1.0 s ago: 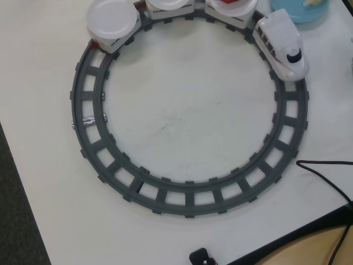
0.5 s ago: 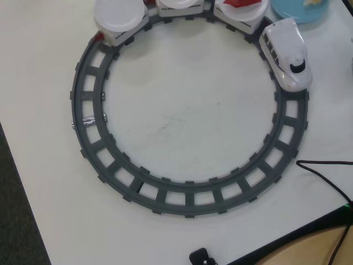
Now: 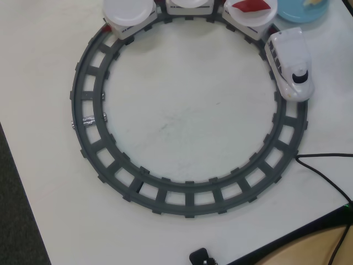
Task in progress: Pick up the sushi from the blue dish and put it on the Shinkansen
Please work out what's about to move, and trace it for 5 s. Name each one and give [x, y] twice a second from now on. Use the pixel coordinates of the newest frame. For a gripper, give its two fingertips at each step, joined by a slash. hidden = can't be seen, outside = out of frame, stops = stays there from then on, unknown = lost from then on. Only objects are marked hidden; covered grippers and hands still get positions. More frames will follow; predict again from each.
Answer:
white toy Shinkansen engine: [290, 65] [293, 76] [295, 86] [296, 96] [296, 107] [295, 117] [292, 127] [288, 137] [282, 146] [277, 155] [269, 163]
red tuna sushi: [252, 6] [260, 11] [267, 19] [274, 27] [281, 35] [286, 44] [290, 53] [293, 63] [296, 74] [297, 84] [297, 94]
orange shrimp sushi: hidden hidden hidden [228, 0] [237, 0] [248, 0] [256, 2] [264, 7] [272, 13] [279, 20] [285, 29]
train car with white plate: [250, 14] [259, 20] [267, 26] [274, 32] [281, 40] [287, 48] [292, 57] [296, 67] [299, 77] [301, 87] [301, 97]
train car with white plate: [190, 0] [200, 0] [210, 0] [220, 0] [230, 3] [240, 8] [249, 13] [258, 19] [266, 24] [274, 30] [281, 38]
train car with white plate: [130, 12] [140, 7] [149, 3] [159, 1] [169, 0] [179, 0] [189, 0] [198, 0] [209, 0] [218, 0] [229, 3]
robot gripper: outside outside outside [309, 6]/[312, 0] [319, 4]/[310, 0] [323, 2]/[309, 0] [323, 1]/[309, 0] [324, 1]/[311, 0] [323, 1]/[312, 0] [324, 0]/[313, 0] [328, 0]/[318, 0]

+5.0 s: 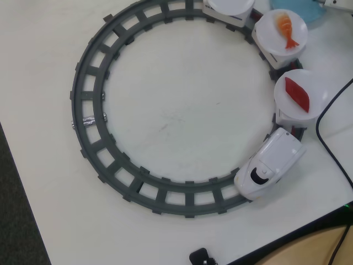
white and yellow sushi: hidden hidden hidden hidden [268, 11] [276, 20] [285, 29] [288, 39] [287, 49] [286, 59] [286, 72]
white toy Shinkansen engine: [269, 163] [261, 171] [251, 177] [242, 183] [232, 188] [221, 191] [210, 194] [198, 195] [186, 196] [174, 197] [162, 194]
red tuna sushi: [297, 94] [296, 105] [293, 115] [289, 125] [286, 134] [281, 143] [274, 152] [266, 159] [257, 167] [249, 174] [238, 179]
orange shrimp sushi: [285, 29] [292, 39] [296, 49] [300, 59] [303, 69] [305, 78] [306, 90] [305, 101] [303, 112] [301, 123] [296, 134]
train car with white plate: [301, 97] [300, 108] [297, 118] [293, 128] [290, 138] [284, 147] [278, 156] [269, 163] [261, 171] [252, 178] [241, 184]
train car with white plate: [281, 38] [287, 46] [291, 56] [295, 65] [299, 74] [300, 84] [301, 94] [300, 104] [298, 114] [296, 125] [291, 135]
train car with white plate: [229, 3] [239, 7] [248, 13] [256, 18] [265, 23] [273, 30] [280, 37] [284, 44] [289, 52] [293, 61] [297, 71]
robot gripper: [328, 0]/[318, 0] [327, 0]/[316, 0] [308, 4]/[297, 2] [289, 7]/[279, 4] [276, 12]/[265, 7] [283, 21]/[272, 16] [292, 30]/[281, 25] [297, 38]/[284, 33] [298, 46]/[284, 39] [298, 54]/[283, 46] [310, 51]/[295, 43]

